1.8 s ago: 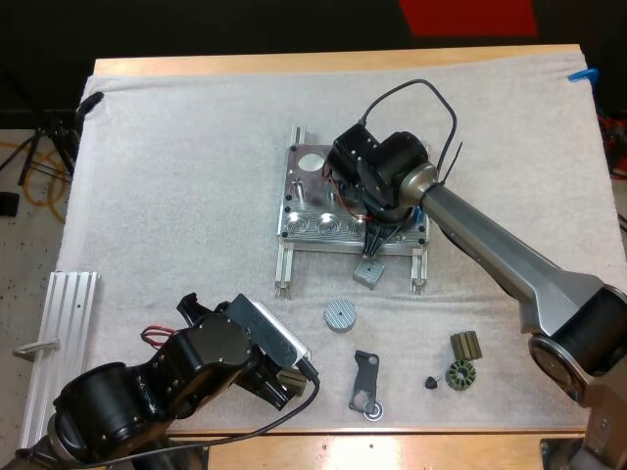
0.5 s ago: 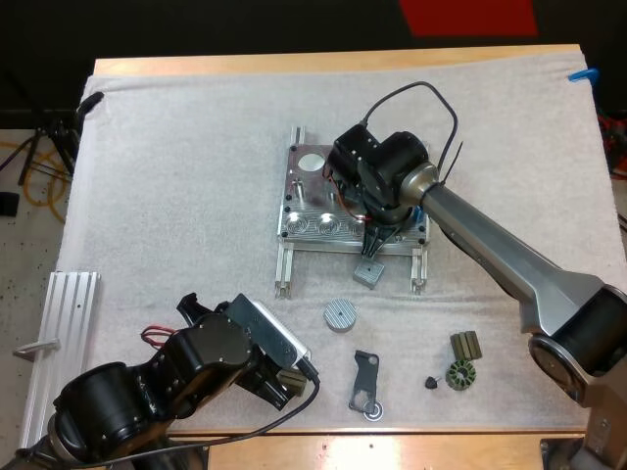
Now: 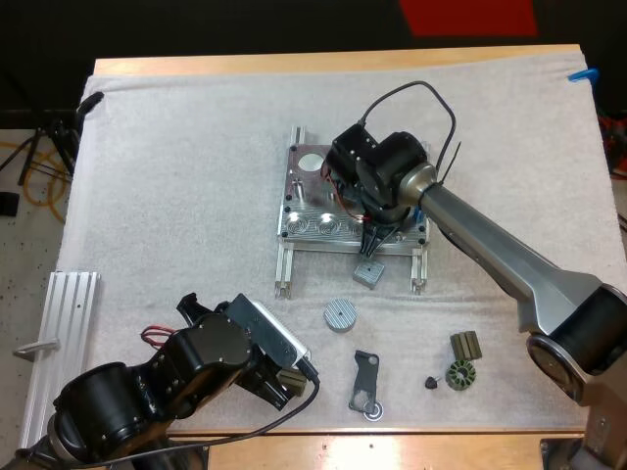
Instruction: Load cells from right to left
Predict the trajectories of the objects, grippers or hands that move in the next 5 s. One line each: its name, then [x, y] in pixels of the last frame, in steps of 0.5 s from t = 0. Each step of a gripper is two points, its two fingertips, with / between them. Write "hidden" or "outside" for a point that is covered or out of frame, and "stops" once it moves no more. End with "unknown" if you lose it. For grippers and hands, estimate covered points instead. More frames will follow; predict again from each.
robot's right gripper: [390, 218]/[392, 204] [388, 215]/[390, 201] [392, 219]/[394, 205] [391, 218]/[393, 205] [389, 216]/[391, 203] [377, 203]/[379, 189] [373, 200]/[375, 186] [370, 198]/[374, 184] [366, 199]/[371, 186] [368, 196]/[375, 184] [369, 202]/[375, 190]

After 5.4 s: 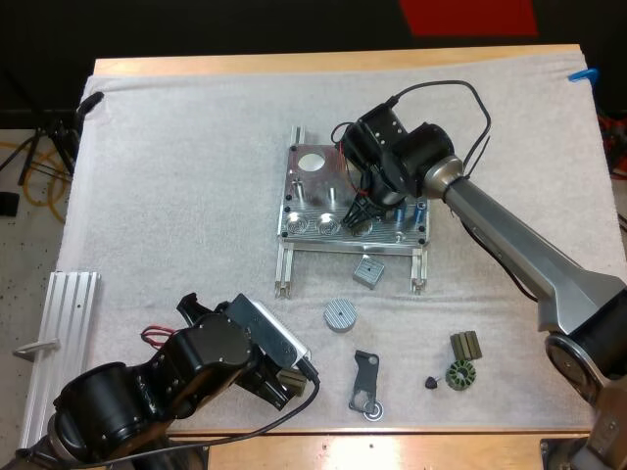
robot's left gripper: [262, 312]/[297, 338] [262, 312]/[297, 338] [267, 287]/[306, 307] [261, 288]/[300, 303] stops
robot's right gripper: [369, 199]/[375, 187] [369, 199]/[376, 187] [369, 198]/[375, 186] [369, 198]/[375, 186] [371, 201]/[377, 189] [369, 200]/[375, 188] [372, 201]/[378, 189] [378, 205]/[384, 193] [375, 192]/[387, 169] [387, 173]/[400, 149] [391, 179]/[404, 156]

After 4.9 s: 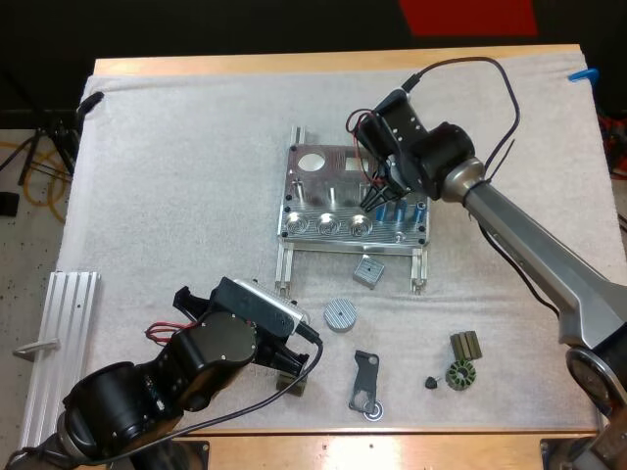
robot's left gripper: [261, 288]/[300, 303] [261, 288]/[300, 303] [261, 288]/[300, 303] [238, 269]/[280, 286] [222, 253]/[266, 271] [216, 251]/[261, 267] [205, 260]/[250, 273] [153, 264]/[203, 276] [71, 310]/[123, 319] [59, 330]/[107, 338] outside/[41, 436]
robot's right gripper: [391, 176]/[404, 152] [387, 190]/[399, 167] [391, 188]/[403, 164] [431, 182]/[452, 163] [539, 159]/[570, 147] [609, 206]/outside [606, 283]/outside [570, 333]/[603, 322] [559, 338]/[589, 325] stops

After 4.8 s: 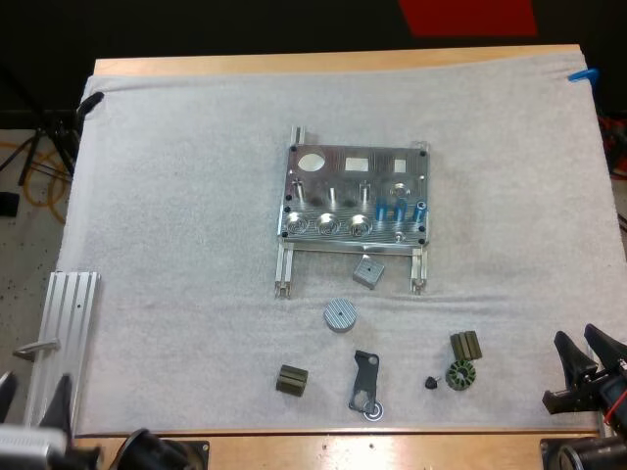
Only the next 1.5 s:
robot's left gripper: [13, 381]/[62, 380] outside/[47, 458] [79, 368]/[126, 363] [130, 339]/[172, 339]

